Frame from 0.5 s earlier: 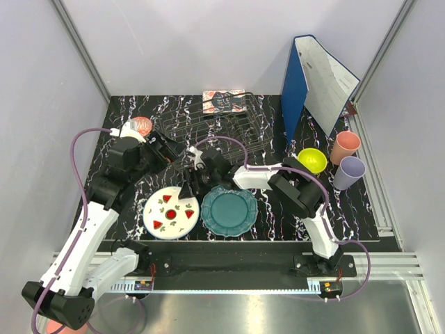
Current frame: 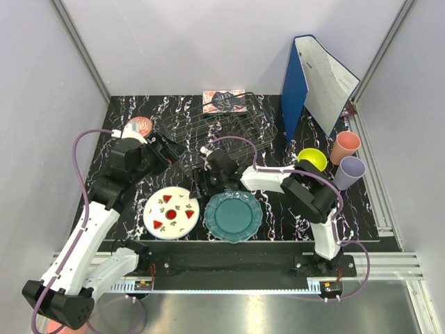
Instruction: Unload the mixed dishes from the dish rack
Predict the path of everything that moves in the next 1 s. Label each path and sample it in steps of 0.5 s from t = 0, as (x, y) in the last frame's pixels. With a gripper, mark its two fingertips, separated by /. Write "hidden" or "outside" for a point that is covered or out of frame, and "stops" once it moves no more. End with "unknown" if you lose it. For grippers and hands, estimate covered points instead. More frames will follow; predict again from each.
robot's right gripper: (191, 197)/(205, 194) (197, 184)/(213, 180) (230, 160)/(254, 149)

